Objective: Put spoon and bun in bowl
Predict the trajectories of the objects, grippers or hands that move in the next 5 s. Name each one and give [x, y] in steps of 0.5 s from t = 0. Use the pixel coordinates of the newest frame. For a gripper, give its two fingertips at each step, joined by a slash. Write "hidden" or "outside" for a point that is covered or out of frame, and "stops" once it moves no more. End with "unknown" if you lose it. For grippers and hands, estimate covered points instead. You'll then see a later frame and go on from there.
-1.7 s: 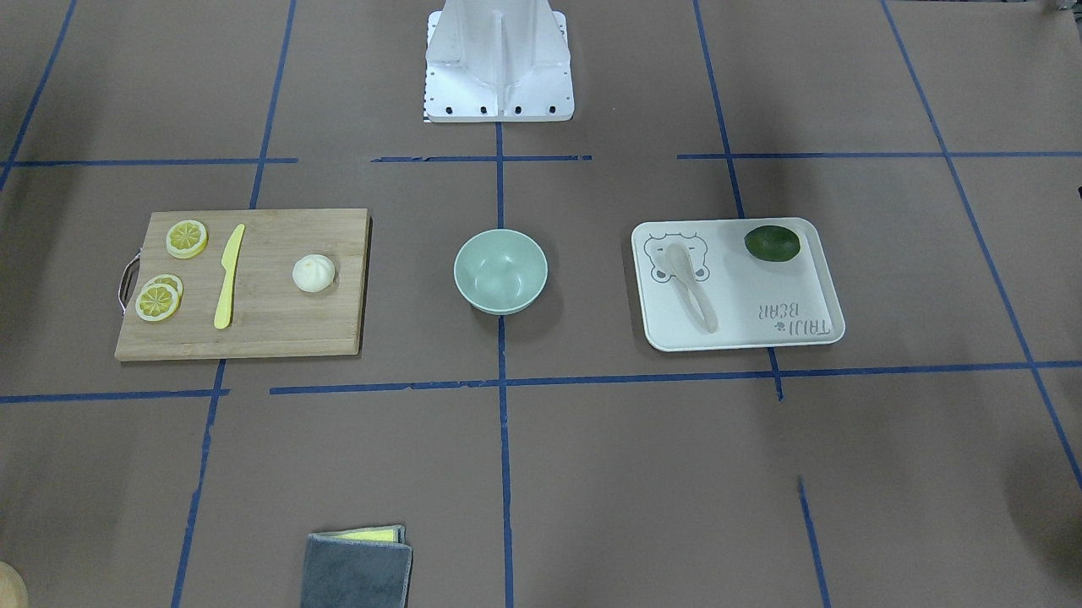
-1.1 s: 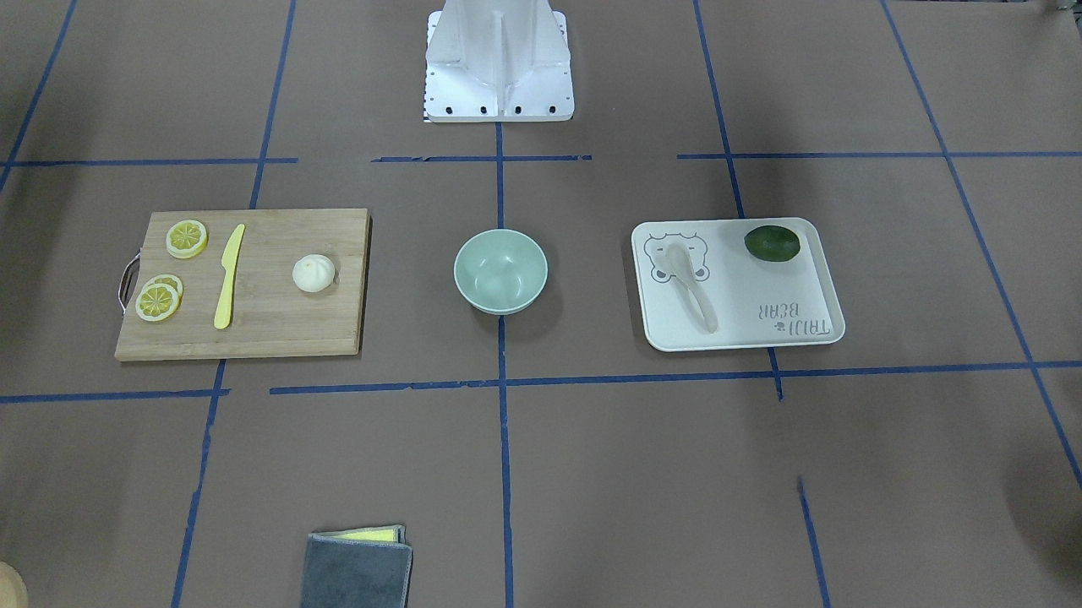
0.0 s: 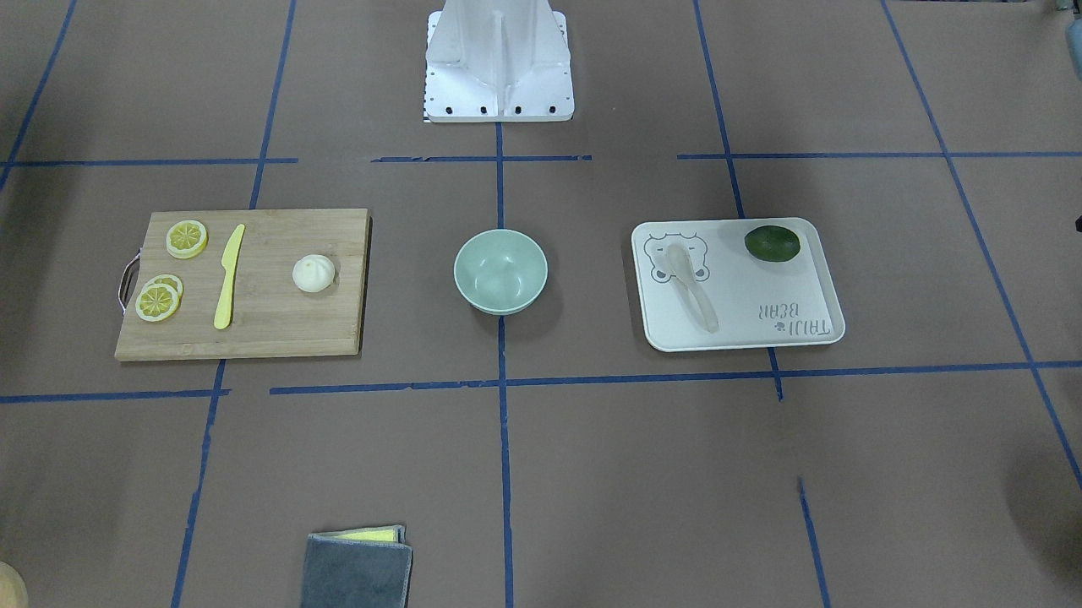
white spoon: [690, 284] [690, 284] [690, 284] [690, 284] [690, 284] [690, 284] [672, 279] [652, 274] [596, 271] [551, 270] [531, 269]
robot's left gripper: outside/[1055, 241] [969, 311]/[895, 270] [853, 304]/[791, 284] [751, 300]/[706, 303] [728, 302]/[688, 308] [719, 306]/[691, 311] [702, 305]/[693, 307] [675, 293]/[666, 296] [597, 288]/[588, 293] [525, 277]/[517, 282] [516, 271]/[508, 276]

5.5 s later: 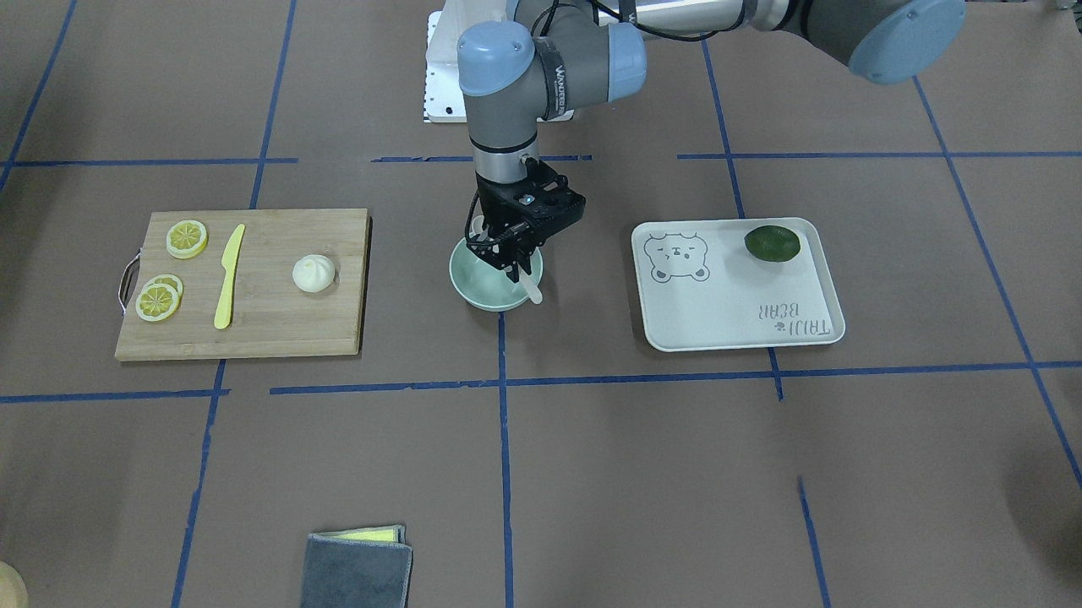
robot's left gripper: [531, 286]/[522, 291] [539, 293]/[530, 298] [534, 288]/[525, 294] [541, 279]/[513, 293] [595, 249]/[531, 256] [773, 295]/[693, 284] [1053, 332]/[955, 307] outside outside stops
robot's right gripper: outside outside outside outside outside outside outside [122, 278]/[51, 309] [212, 263]/[144, 286] [280, 264]/[214, 278] [346, 258]/[287, 269]

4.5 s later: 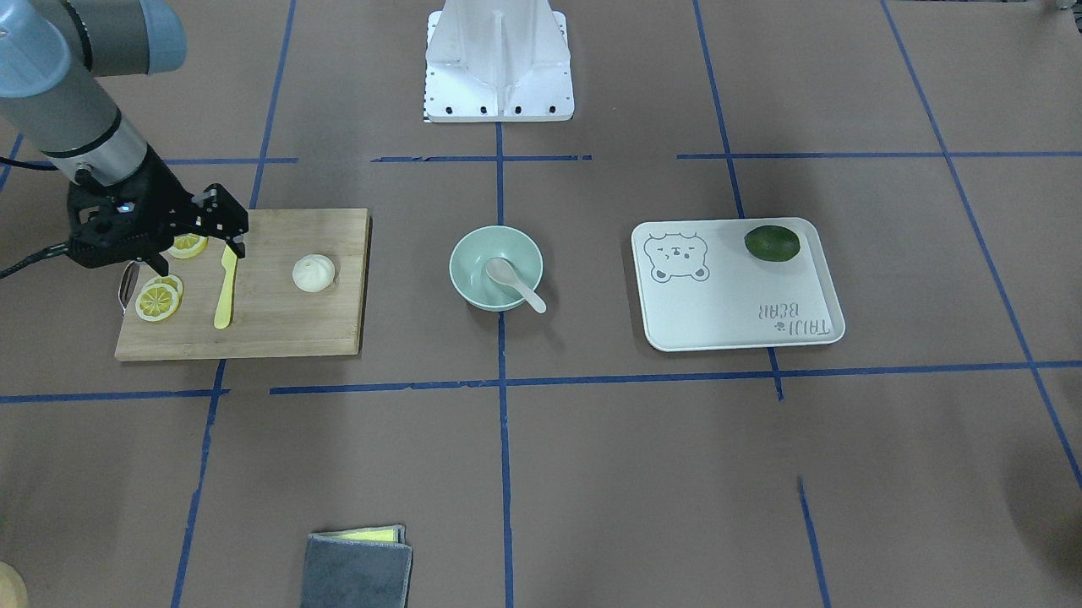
white bun: [313, 272] [313, 272] [313, 272] [320, 274] [326, 276] [393, 272] [476, 266] [487, 269] stops
robot's right gripper: [280, 264]/[215, 278] [346, 258]/[287, 269] [341, 268]/[294, 276] [334, 274]/[302, 280] [337, 278]/[332, 279] [417, 258]/[412, 258] [496, 261]/[491, 261] [506, 266]/[484, 264] [517, 263]/[456, 262] [390, 287]/[316, 296] [97, 325]/[7, 348]

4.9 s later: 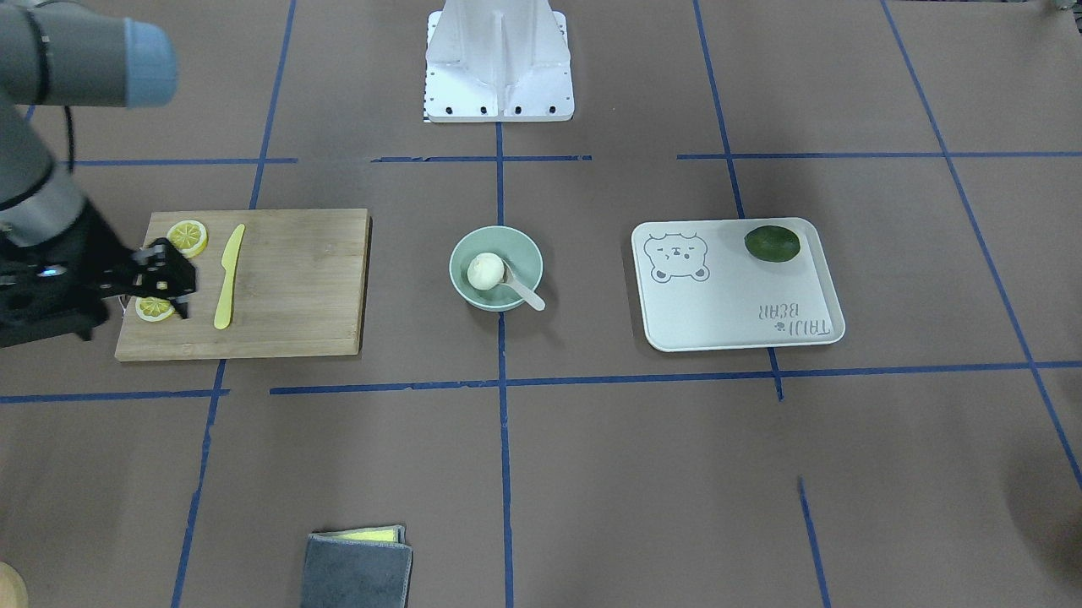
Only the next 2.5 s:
robot's right gripper: [141, 325]/[54, 348] outside outside outside stops

